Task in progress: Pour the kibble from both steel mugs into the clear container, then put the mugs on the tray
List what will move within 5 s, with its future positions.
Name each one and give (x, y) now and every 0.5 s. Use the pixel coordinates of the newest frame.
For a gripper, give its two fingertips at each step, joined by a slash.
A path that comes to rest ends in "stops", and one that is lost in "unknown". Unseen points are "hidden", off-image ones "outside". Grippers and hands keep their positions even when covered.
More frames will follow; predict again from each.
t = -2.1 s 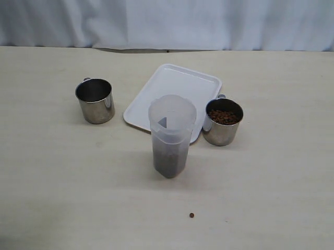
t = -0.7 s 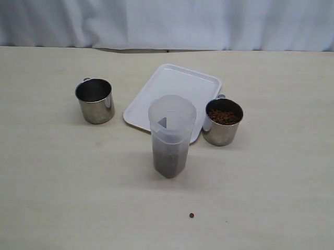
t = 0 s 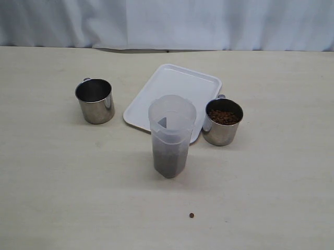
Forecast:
robot's right gripper: outside outside outside outside outside outside (241, 147)/(243, 146) (237, 151)/(242, 150) (234, 156)/(246, 154) (220, 152)/(248, 142) (214, 133)/(242, 126)

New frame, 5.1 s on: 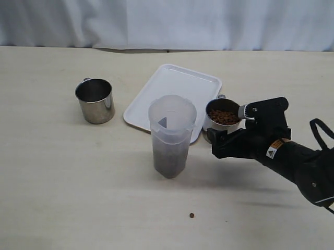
steel mug: (223, 121) (224, 120) (225, 118) (226, 117) (227, 115) (227, 113) (230, 112) (239, 109) (240, 106) (236, 93) (232, 80)
brown kibble: (223, 118) (224, 117) (225, 116) (226, 114) (228, 112) (228, 110) (231, 109) (239, 107) (240, 104) (236, 92) (231, 80)
robot's right gripper: (214, 131)/(242, 124) (216, 137)/(243, 129) (218, 132)/(245, 123) (218, 132)/(245, 125) (216, 130)/(243, 124) (214, 116)/(241, 111) (217, 111)/(245, 108) (223, 111)/(251, 111) (226, 109)/(251, 107) (240, 97)/(267, 83) (237, 84)/(262, 55)

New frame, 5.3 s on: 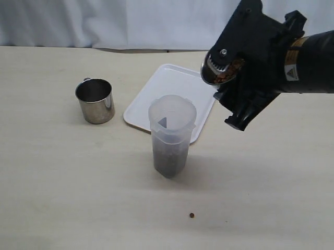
steel mug: (230, 72) (222, 73) (214, 73) (207, 73) (203, 73) (200, 73) (197, 71) (194, 68) (193, 64) (194, 62) (190, 64)
brown kibble: (229, 72) (219, 78) (210, 83) (201, 88) hidden hidden hidden hidden (172, 123) (172, 123) hidden
robot's right gripper: (221, 89)/(240, 55) (211, 91)/(224, 57) (210, 90)/(221, 54) (204, 95)/(210, 57) (205, 96)/(206, 60) (197, 89)/(193, 52) (203, 88)/(197, 52) (203, 86)/(193, 52) (207, 78)/(193, 45) (207, 76)/(192, 44) (203, 78)/(187, 46)

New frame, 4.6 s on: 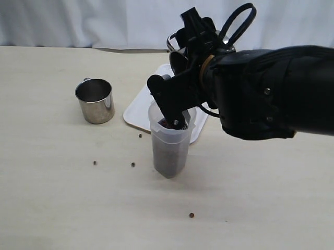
steel mug: (194, 61) (188, 64) (189, 61) (189, 56) (189, 54) (188, 52) (185, 51) (176, 50) (186, 61) (220, 48) (253, 35)
robot's right gripper: (207, 76)/(192, 44) (199, 79)/(183, 48) (201, 78)/(181, 48) (201, 73)/(179, 44) (202, 69)/(178, 43) (201, 64)/(174, 41) (197, 64)/(168, 43) (187, 61)/(155, 44) (196, 69)/(163, 56) (198, 63)/(170, 39) (243, 33)/outside

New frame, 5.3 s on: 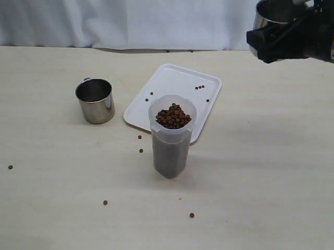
steel mug: (273, 28) (244, 59) (213, 71) (199, 78) (196, 79) (194, 80) stops
robot's right gripper: (253, 34)/(281, 22) (227, 61)/(246, 55) (198, 75)/(214, 66) (186, 84)/(202, 73) (183, 83)/(198, 73) (180, 86)/(196, 75) (185, 69)/(204, 58) (228, 44)/(257, 33) (287, 60)/(291, 59) (315, 110)/(318, 109) outside

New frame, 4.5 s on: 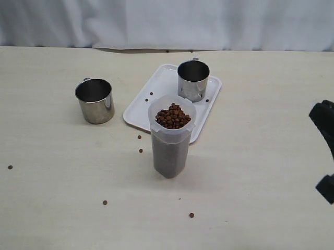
steel mug: (95, 101) (95, 101) (95, 101) (95, 101) (95, 101) (95, 101) (95, 101) (96, 101) (96, 99) (106, 88) (130, 86)
robot's left gripper: outside outside outside outside (23, 128)/(23, 128) (79, 115)/(79, 115) (74, 115)/(86, 128) (85, 95)/(101, 113) (94, 87)/(111, 103) (101, 65)/(114, 81) (137, 68)/(147, 87)
robot's right gripper: (315, 110)/(318, 109) outside outside outside stops

